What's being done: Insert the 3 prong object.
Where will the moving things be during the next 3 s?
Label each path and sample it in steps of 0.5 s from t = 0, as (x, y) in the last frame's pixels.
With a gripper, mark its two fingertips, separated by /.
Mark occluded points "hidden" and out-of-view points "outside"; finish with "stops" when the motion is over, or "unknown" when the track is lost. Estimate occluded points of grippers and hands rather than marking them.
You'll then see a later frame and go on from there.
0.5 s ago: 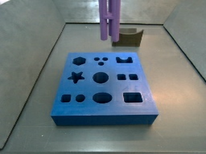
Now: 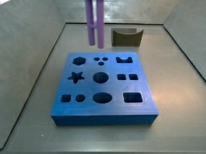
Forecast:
purple three-prong peg: (96, 14) (96, 19) (96, 25) (97, 31) (100, 35) (99, 41) (98, 49)
robot gripper: outside outside outside (84, 15)/(103, 22) (87, 19)/(106, 26) (87, 26)/(106, 33) (88, 34)/(105, 42)

